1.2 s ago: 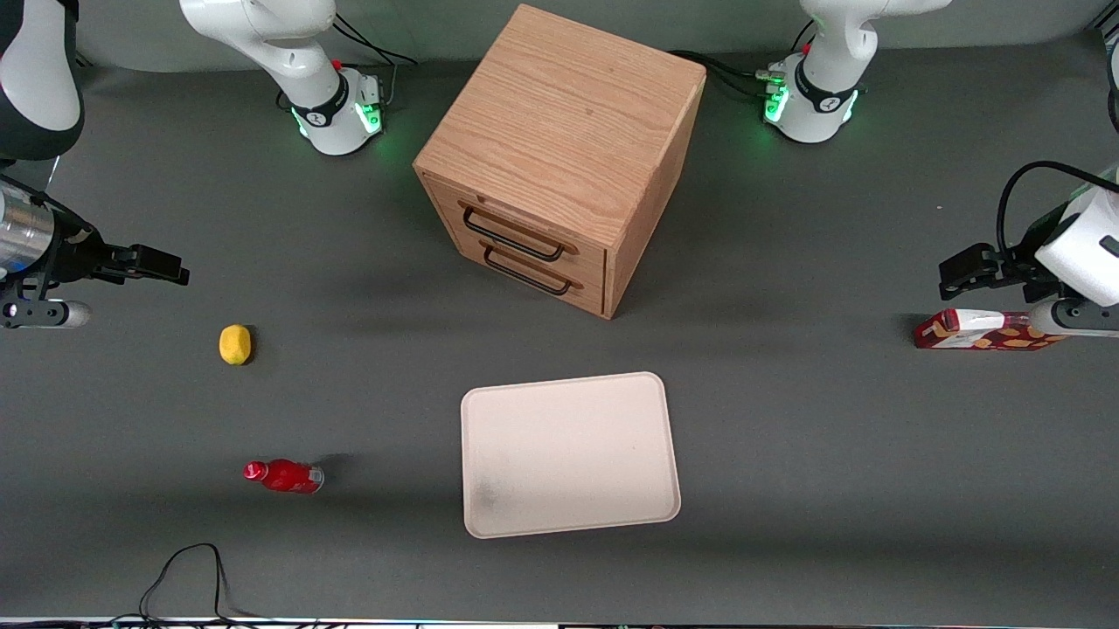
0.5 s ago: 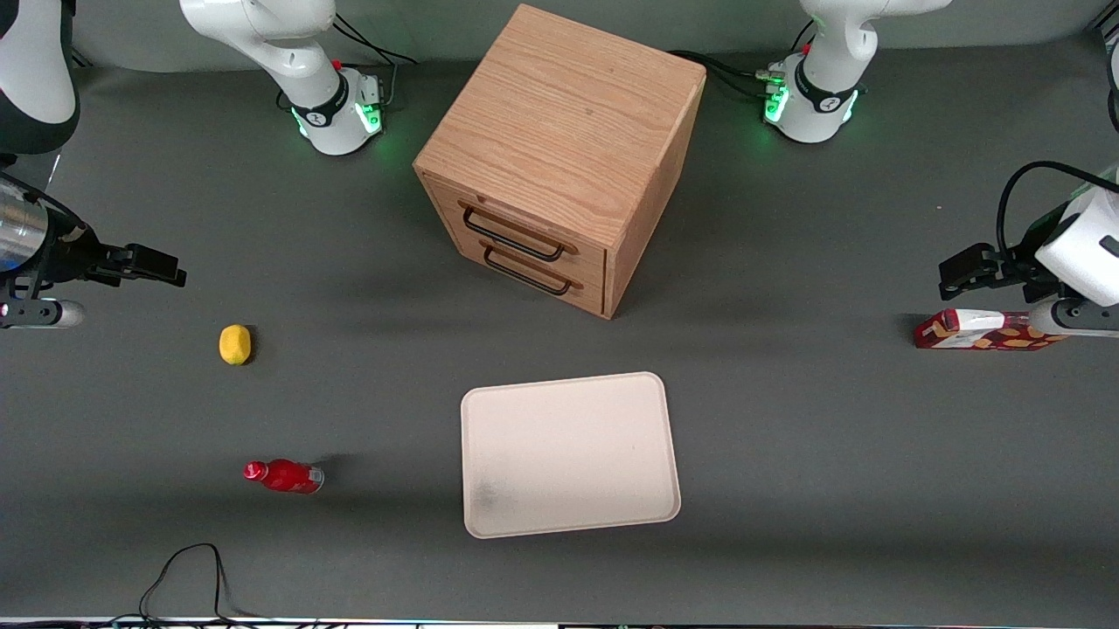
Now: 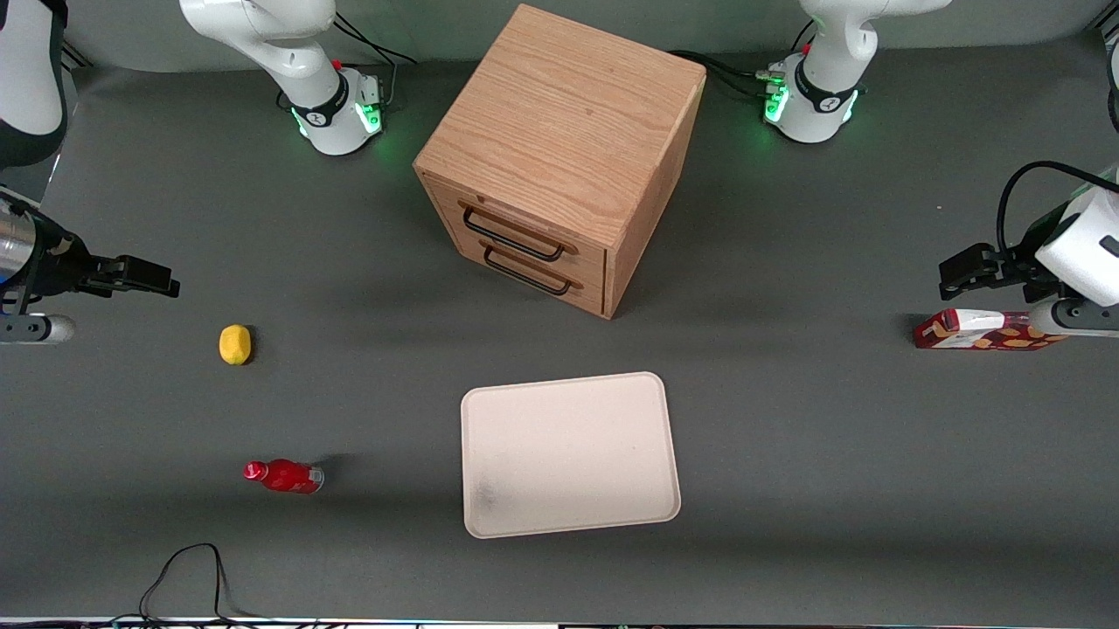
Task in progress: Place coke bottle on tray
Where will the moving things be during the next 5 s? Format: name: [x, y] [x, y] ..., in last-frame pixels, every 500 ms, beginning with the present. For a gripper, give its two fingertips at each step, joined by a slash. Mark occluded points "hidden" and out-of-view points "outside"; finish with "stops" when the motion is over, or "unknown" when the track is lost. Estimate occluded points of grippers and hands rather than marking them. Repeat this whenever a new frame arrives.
red coke bottle: [287, 475] [287, 475] [287, 475] [287, 475] [287, 475] [287, 475] [286, 474] [271, 458] [224, 406] [194, 348] [278, 360]
gripper: [114, 291]/[175, 291] [108, 349]/[170, 349] [152, 451]/[212, 449] [203, 472]/[259, 468] [226, 474]/[280, 470] [234, 471]/[286, 467] [247, 469]/[279, 466] [249, 460]/[267, 458] [192, 402]/[212, 400] [116, 309]/[140, 306] [240, 342]/[262, 343]

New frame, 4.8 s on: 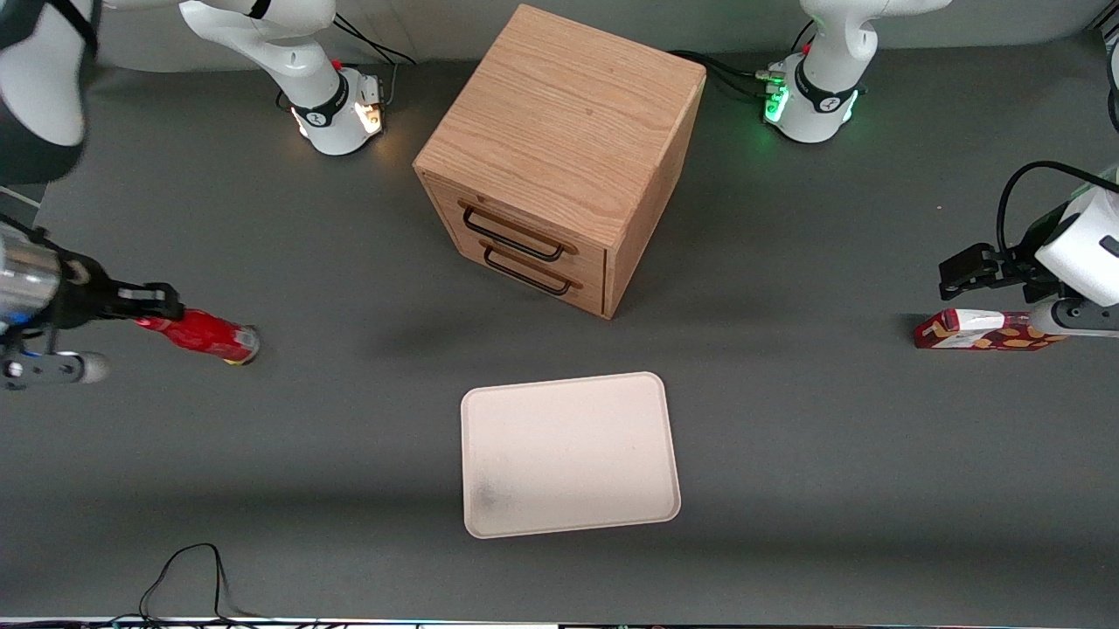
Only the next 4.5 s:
red coke bottle: [203, 332] [361, 391] [435, 448] [464, 482] [471, 488] [475, 494] stops
gripper: [158, 314]/[182, 313] [335, 371]/[356, 374] [415, 428]/[433, 433] [443, 459]/[460, 464] [452, 465]/[469, 469] [449, 464]/[477, 471] [434, 461]/[486, 473] [403, 441]/[458, 451] [295, 401]/[353, 402] [160, 305]/[219, 305]

